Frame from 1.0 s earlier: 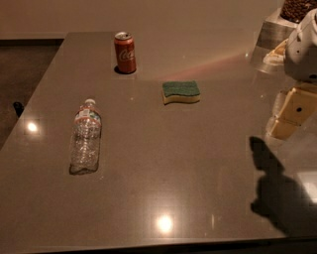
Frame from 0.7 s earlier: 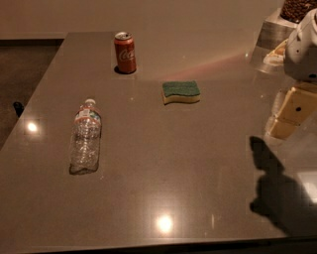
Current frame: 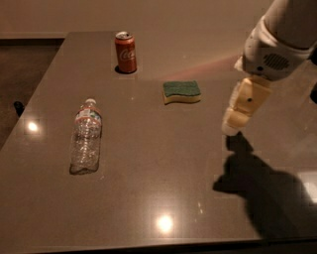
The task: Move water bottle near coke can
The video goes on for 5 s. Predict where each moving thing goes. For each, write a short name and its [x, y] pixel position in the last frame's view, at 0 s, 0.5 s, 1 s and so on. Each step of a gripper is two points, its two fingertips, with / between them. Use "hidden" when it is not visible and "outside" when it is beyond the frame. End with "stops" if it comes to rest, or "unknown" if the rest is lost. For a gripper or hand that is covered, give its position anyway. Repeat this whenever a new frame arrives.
clear plastic water bottle: [87, 136] [87, 136] [87, 136] [87, 136] [87, 136] [87, 136] [89, 134] [91, 133] [93, 125] [98, 105] [111, 90]
robot gripper with yellow fingers: [229, 132]/[237, 67] [174, 125]/[198, 66] [130, 120]/[171, 71] [91, 120]/[148, 80] [65, 124]/[133, 92] [55, 128]/[124, 103] [64, 131]/[117, 111] [73, 135]/[111, 120] [78, 129]/[106, 117] [86, 111]/[109, 98] [100, 92]/[121, 82]

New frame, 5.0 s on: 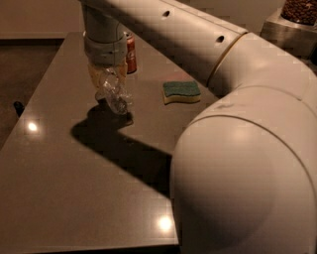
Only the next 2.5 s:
clear plastic water bottle: [111, 90] [117, 88] [122, 86] [124, 83] [130, 83] [135, 85]
robot gripper with yellow fingers: [100, 92]/[121, 82] [104, 90]/[126, 78] [109, 87]/[130, 74] [111, 84]/[131, 71] [112, 84]/[137, 68] [113, 85]/[143, 66]

